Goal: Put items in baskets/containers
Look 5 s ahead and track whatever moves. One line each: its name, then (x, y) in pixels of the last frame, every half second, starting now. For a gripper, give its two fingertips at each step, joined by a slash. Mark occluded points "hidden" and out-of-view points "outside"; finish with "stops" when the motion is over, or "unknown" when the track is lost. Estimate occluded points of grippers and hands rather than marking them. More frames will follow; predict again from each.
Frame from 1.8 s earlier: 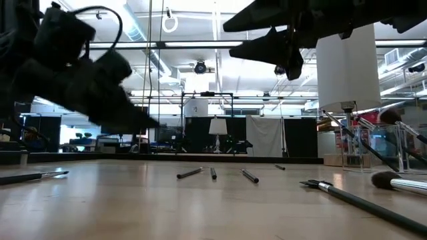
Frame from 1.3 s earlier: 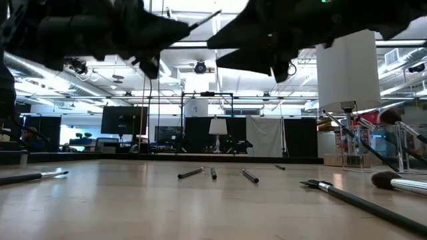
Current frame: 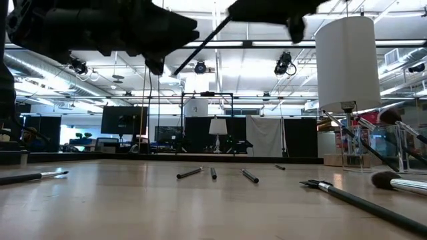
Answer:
thin black makeup brush: (213, 35) (312, 36) (362, 54) (360, 80) (353, 102) (359, 120) (361, 129) (363, 138) stops
robot's left gripper: (199, 36)/(197, 27) (197, 60)/(194, 46) (197, 64)/(195, 52) (197, 67)/(195, 56) (196, 70)/(194, 59) (194, 76)/(192, 66) stops
robot's right gripper: (230, 14)/(231, 15) (324, 10)/(324, 11) (371, 43)/(371, 43) (344, 63)/(345, 63) (344, 88)/(344, 88) (351, 109)/(352, 109) (347, 109)/(351, 109) (334, 88)/(339, 91) (323, 31)/(326, 39) (391, 23)/(386, 33) (338, 81)/(344, 97)

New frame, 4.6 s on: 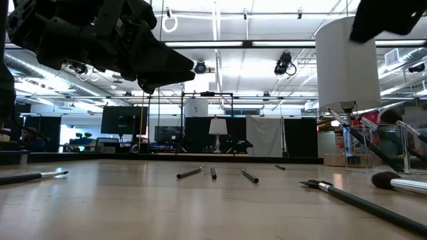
black brow comb brush: (368, 207) (367, 207) (366, 206) (365, 206) (359, 196) (352, 185) (348, 181) (347, 180) (346, 179) (350, 180) (327, 182)
slim black brush: (250, 176) (250, 176) (250, 176) (250, 176) (250, 176) (250, 176) (250, 176) (250, 176) (250, 176) (250, 176) (226, 176)
robot's left gripper: (195, 77)/(193, 67) (195, 77)/(193, 67) (194, 77)/(193, 68) (195, 77)/(193, 68) (194, 78)/(193, 68) (194, 78)/(193, 68) (194, 80)/(192, 71) (193, 82)/(191, 73) stops
robot's right gripper: (357, 37)/(355, 45) (330, 86)/(338, 104) (338, 181)/(346, 176) (321, 207)/(327, 205) (314, 204)/(318, 199) (302, 192)/(306, 185) (308, 168)/(316, 165) (308, 153)/(325, 155) (325, 174)/(340, 173) (304, 181)/(315, 179) (273, 170)/(281, 169)

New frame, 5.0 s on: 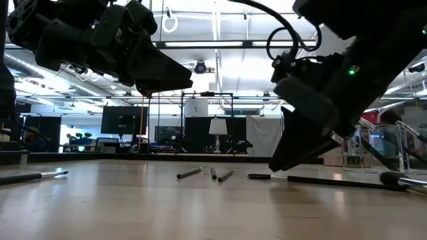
black brow comb brush: (327, 182) (327, 182) (327, 182) (330, 179) (333, 177) (309, 122) (285, 68) (262, 13) (264, 15) (255, 48) (251, 109)
large fluffy powder brush: (408, 184) (408, 184) (410, 184) (416, 183) (422, 181) stops
robot's left gripper: (192, 84)/(191, 76) (192, 85)/(191, 77) (192, 85)/(191, 76) (192, 85)/(191, 76) (192, 84)/(190, 76) (192, 69)/(184, 66) outside outside outside (224, 7)/(223, 6) (233, 74)/(233, 73)
robot's right gripper: (273, 170)/(281, 169) (287, 189)/(294, 182) (294, 205)/(297, 201) (296, 205)/(296, 205) (290, 172)/(290, 172) (244, 56)/(244, 56) outside outside outside (235, 56)/(233, 66) (262, 70)/(263, 79)

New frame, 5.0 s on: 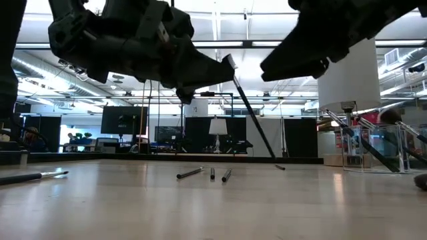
black brow comb brush: (251, 109) (256, 102) (279, 83) (330, 43) (382, 74) (409, 111) (410, 118) (410, 119) (413, 127) (415, 131) (415, 131)
robot's left gripper: (233, 74)/(233, 73) (240, 62)/(240, 61) (240, 61)/(239, 56) (235, 69)/(231, 53) (234, 72)/(229, 58) (233, 76)/(228, 63) stops
robot's right gripper: (262, 70)/(263, 79) (240, 77)/(243, 80) (242, 77)/(242, 77) (310, 22)/(310, 23) (364, 60)/(364, 60) (387, 100)/(388, 100) (387, 105)/(388, 105) (387, 107)/(389, 106) (389, 98)/(393, 97) (375, 91)/(384, 94) (325, 96)/(339, 99)

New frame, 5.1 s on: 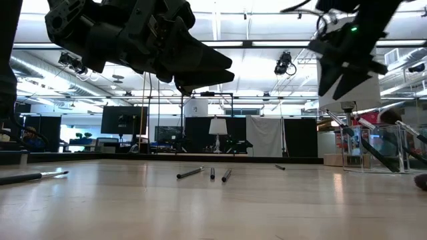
black brush with silver ferrule: hidden hidden hidden hidden hidden hidden hidden (330, 168) (323, 168) (314, 167) (309, 167)
robot's right gripper: (318, 96)/(332, 99) (340, 138)/(343, 137) (368, 152)/(369, 152) (370, 166)/(370, 166) (373, 169)/(373, 169) (383, 165)/(391, 162) (363, 169)/(380, 165) (331, 167)/(344, 169) (317, 165)/(336, 167) (301, 166)/(314, 168) (296, 167)/(304, 167)

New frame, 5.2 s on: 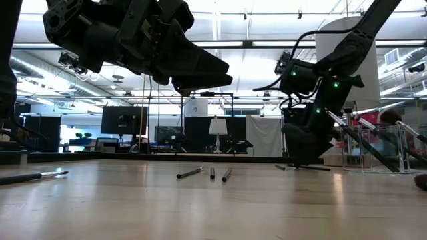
black brush with silver ferrule: (308, 167) (307, 167) (306, 167) (304, 167) (300, 167) (300, 167) (299, 161) (298, 155) (279, 154) (234, 161) (189, 168)
small black brush: (280, 167) (280, 167) (281, 167) (282, 167) (284, 167) (283, 167) (276, 167) (269, 167) (264, 167) stops
robot's left gripper: (231, 80)/(227, 69) (231, 80)/(227, 70) (231, 81)/(227, 70) (229, 90)/(226, 79) (228, 80)/(227, 74) (226, 83)/(225, 78) (226, 83)/(225, 77) (224, 86)/(223, 80) (210, 67)/(204, 66) (197, 24)/(191, 33) (185, 64)/(173, 66)
robot's right gripper: (294, 167)/(302, 166) (290, 171)/(294, 170) (295, 171)/(295, 171) (287, 161)/(287, 161) (274, 152)/(274, 152) (284, 161)/(293, 160) (286, 172)/(291, 172) (288, 171)/(288, 171) (256, 130)/(256, 130) (234, 73)/(234, 73) (242, 73)/(242, 73)

